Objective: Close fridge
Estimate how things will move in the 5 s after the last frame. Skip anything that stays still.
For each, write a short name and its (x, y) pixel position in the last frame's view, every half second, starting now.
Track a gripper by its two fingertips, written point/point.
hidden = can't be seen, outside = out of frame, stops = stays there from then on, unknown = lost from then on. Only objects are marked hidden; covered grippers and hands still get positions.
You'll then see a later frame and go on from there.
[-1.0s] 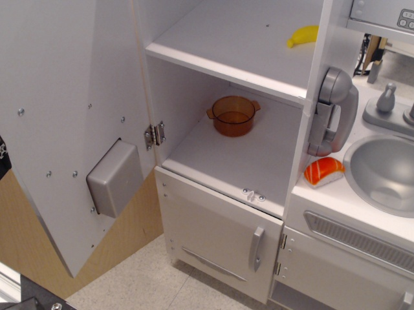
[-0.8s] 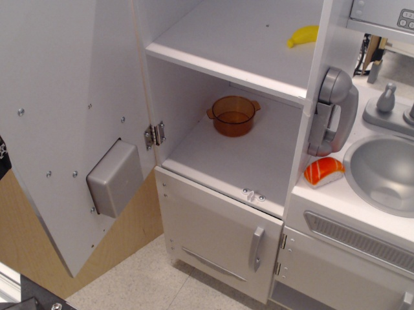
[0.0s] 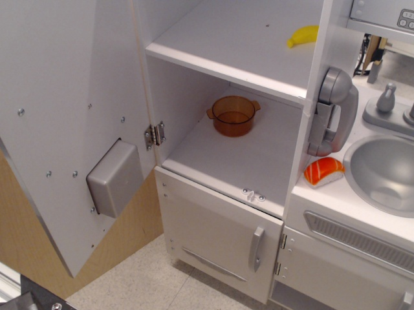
white toy fridge door: (72, 103) (75, 104) (79, 105) (98, 109) (122, 111) (143, 110) (173, 107) (191, 103) (206, 99) (216, 93) (223, 89)
black robot gripper: outside outside (0, 168)/(1, 180) (5, 181)/(32, 193) (25, 165)/(69, 174) (49, 153)/(94, 160) (91, 145)/(136, 151) (124, 117)/(168, 124) (145, 100)/(188, 106) (155, 89)/(197, 93) (160, 79)/(201, 83)

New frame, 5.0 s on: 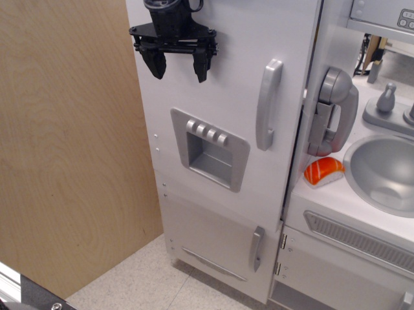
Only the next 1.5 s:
black robot gripper: (160, 79)/(201, 83) (162, 80)/(203, 83) (163, 84)/(205, 87) (113, 114)/(157, 119)

